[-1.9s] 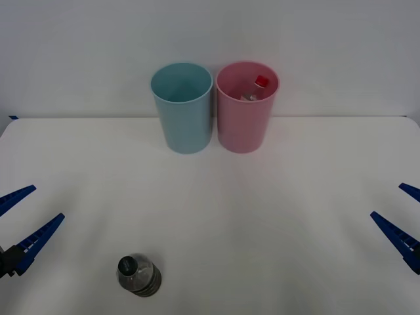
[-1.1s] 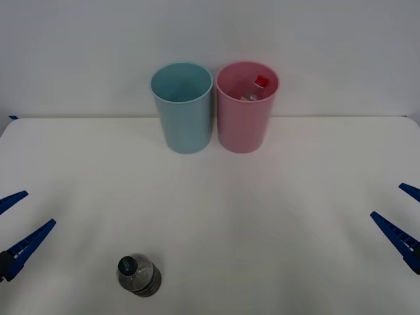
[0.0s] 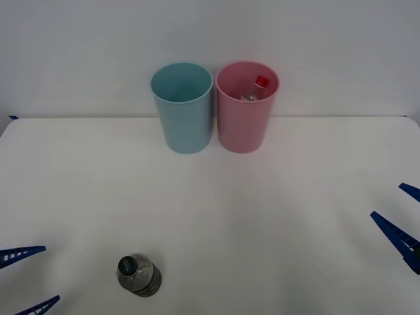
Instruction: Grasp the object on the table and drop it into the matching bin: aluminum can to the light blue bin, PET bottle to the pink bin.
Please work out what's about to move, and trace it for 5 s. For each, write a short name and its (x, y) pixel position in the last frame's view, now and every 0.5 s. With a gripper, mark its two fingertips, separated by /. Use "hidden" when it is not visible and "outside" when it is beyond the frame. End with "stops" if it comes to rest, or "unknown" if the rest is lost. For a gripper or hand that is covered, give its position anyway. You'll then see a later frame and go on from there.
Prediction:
PET bottle with black cap: (139, 275) (139, 275) (139, 275) (139, 275) (139, 275) (139, 275) (136, 270) (125, 251) (114, 229) (100, 189) (87, 148)
robot's left gripper: (56, 294)/(42, 249) (78, 308)/(67, 261) (104, 309)/(92, 262) (126, 305)/(112, 258) (145, 298)/(130, 253) (156, 292)/(141, 248) (153, 280)/(145, 257) (149, 264)/(146, 256) (128, 229)/(124, 222) (115, 187)/(110, 182) (103, 144)/(96, 141)

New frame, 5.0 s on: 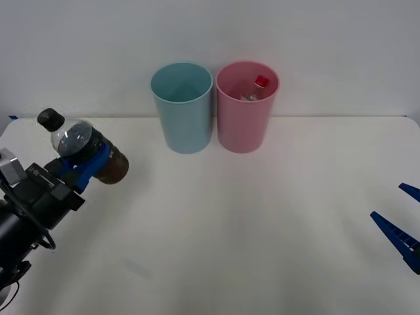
PET bottle with black cap: (87, 148) (98, 105) (121, 68) (164, 44) (212, 30) (243, 25) (255, 24) (248, 59) (248, 86) stops
robot's left gripper: (103, 144)/(96, 141) (111, 102)/(105, 99) (136, 64)/(130, 61) (177, 43)/(171, 40) (229, 27)/(222, 23) (259, 21)/(252, 16) (268, 22)/(260, 16) (283, 32)/(249, 9) (270, 38)/(237, 15) (240, 50)/(208, 28) (193, 72)/(163, 47)

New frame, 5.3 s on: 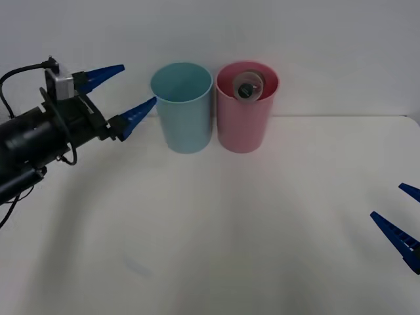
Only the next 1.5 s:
robot's left gripper: (153, 98)/(124, 69) (97, 140)/(65, 107) (62, 175)/(27, 140) (41, 204)/(7, 169)

